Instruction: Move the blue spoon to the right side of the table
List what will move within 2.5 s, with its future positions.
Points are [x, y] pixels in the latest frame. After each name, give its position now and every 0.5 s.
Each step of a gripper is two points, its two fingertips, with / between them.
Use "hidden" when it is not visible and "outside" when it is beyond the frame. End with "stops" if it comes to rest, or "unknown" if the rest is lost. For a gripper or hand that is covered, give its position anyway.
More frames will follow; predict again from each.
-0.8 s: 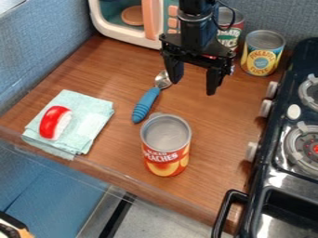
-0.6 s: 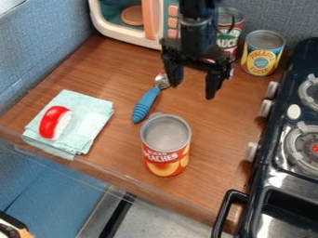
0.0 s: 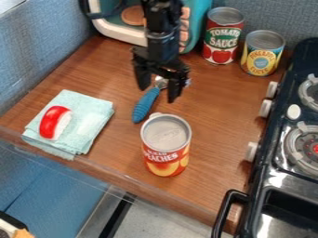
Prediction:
blue-handled spoon: [152, 96] [151, 96] [165, 87] [201, 82] [225, 95] [220, 100]
black robot gripper: [143, 90]/[171, 102] [138, 97]/[159, 105] [155, 92]/[171, 98] [192, 88]/[207, 94] [214, 102]/[231, 108] [209, 108]/[227, 114]

